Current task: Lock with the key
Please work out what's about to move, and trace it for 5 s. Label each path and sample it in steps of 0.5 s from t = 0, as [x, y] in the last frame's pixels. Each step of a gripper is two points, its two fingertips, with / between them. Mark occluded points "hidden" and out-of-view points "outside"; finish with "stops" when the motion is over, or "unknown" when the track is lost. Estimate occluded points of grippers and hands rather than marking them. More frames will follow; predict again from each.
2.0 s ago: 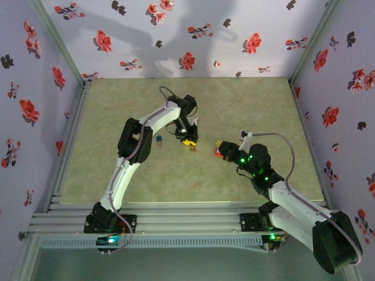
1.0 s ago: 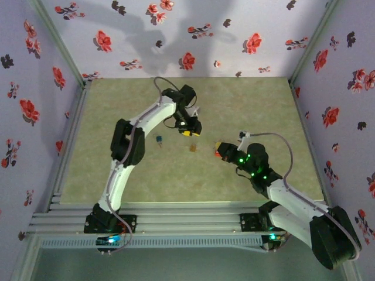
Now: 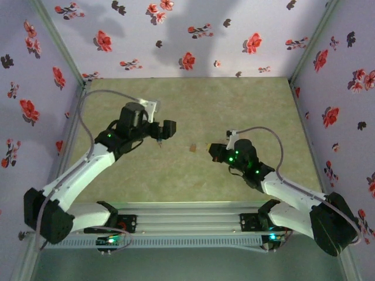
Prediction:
robot's left gripper: [155, 119]/[174, 123] [135, 114]/[158, 116] [125, 112]/[149, 113] stops
robot's right gripper: [210, 145]/[210, 145] [208, 144]/[208, 144] [206, 148]/[206, 148] [201, 148]/[201, 148] [198, 146]/[198, 146] [198, 146]/[198, 146] [199, 145]/[199, 145] [200, 145]/[201, 145] [199, 145]/[202, 146] [199, 147]/[203, 148] [195, 140]/[208, 143]

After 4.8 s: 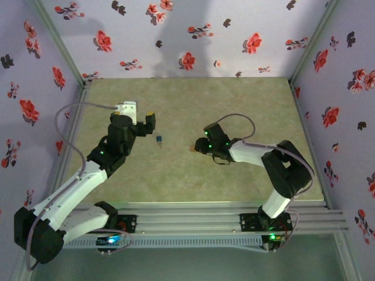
robot's left gripper: [125, 112]/[149, 112] [123, 111]/[148, 112] [117, 111]/[142, 110] [111, 112]/[136, 110] [104, 112]/[130, 108] [103, 112]/[128, 108] [102, 112]/[127, 107] stops
robot's right gripper: [199, 145]/[206, 148] [189, 138]/[208, 140] [181, 133]/[202, 132] [168, 132]/[187, 129] [162, 137]/[177, 134] [156, 140]/[168, 138] [154, 140]/[165, 137] [156, 140]/[166, 138] [156, 141]/[165, 138] stops

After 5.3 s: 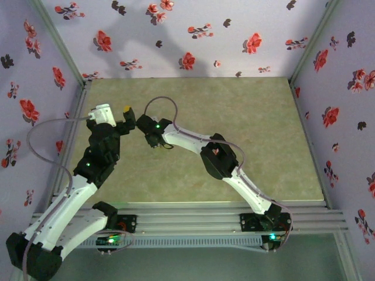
robot's left gripper: [99, 112]/[125, 107] [99, 113]/[125, 107] [103, 114]/[128, 109] [118, 117]/[140, 112] [136, 145]/[154, 135] [155, 154]/[166, 142] [163, 152]/[170, 144] [168, 150]/[171, 146] stops
robot's right gripper: [158, 140]/[161, 138] [162, 143]/[165, 142] [163, 143]/[167, 142] [169, 153]/[172, 151] [176, 154]/[179, 153] [176, 155]/[178, 154] [175, 155]/[177, 154] stops

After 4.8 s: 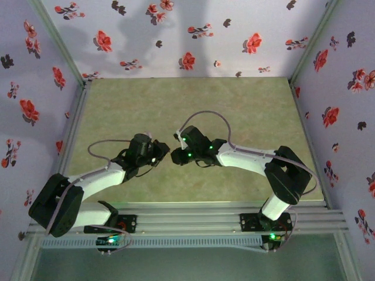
robot's left gripper: [169, 149]/[170, 148] [169, 149]/[170, 148] [169, 149]/[169, 149] [168, 148]/[169, 148] [168, 148]/[168, 147] [167, 149]/[168, 149] [166, 149]/[167, 148] [166, 149]/[166, 149] [168, 149]/[168, 148] [162, 149]/[164, 145] [154, 158]/[160, 150]
robot's right gripper: [174, 157]/[177, 155] [172, 157]/[179, 155] [171, 157]/[177, 155] [171, 159]/[175, 157] [171, 158]/[174, 157] [171, 158]/[173, 157] [171, 158]/[172, 158] [171, 159]/[171, 159] [172, 160]/[172, 160] [169, 164]/[170, 164] [171, 164]/[172, 164]

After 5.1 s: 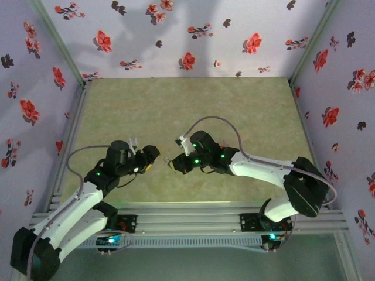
robot's left gripper: [154, 160]/[160, 151] [156, 164]/[164, 157] [157, 164]/[164, 158] [157, 165]/[163, 160] [154, 160]/[161, 154] [157, 162]/[163, 156] [160, 164]/[164, 160] [161, 164]/[163, 161] [161, 164]/[162, 162] stops

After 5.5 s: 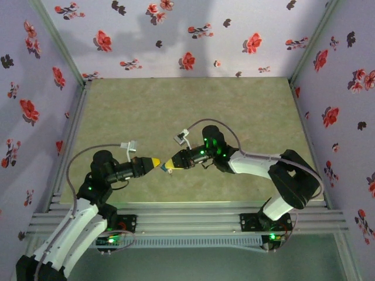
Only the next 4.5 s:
blue padlock with key: [163, 167] [162, 165] [161, 163] [161, 161] [161, 159] [161, 159] [163, 163] [162, 158] [161, 153] [161, 151]
robot's left gripper: [159, 162]/[159, 162] [159, 162]/[159, 162] [157, 159]/[157, 159] [157, 157]/[157, 157] [157, 156]/[157, 156] [157, 156]/[157, 155] [159, 160]/[159, 159] [157, 157]/[157, 157] [156, 151]/[156, 151] [156, 149]/[156, 148]
robot's right gripper: [167, 166]/[167, 166] [166, 165]/[166, 165] [164, 162]/[164, 162] [163, 158]/[163, 158] [163, 156]/[163, 156] [163, 156]/[163, 156] [165, 149]/[167, 150] [175, 139]/[179, 140] [184, 144]/[189, 145] [184, 145]/[188, 146]

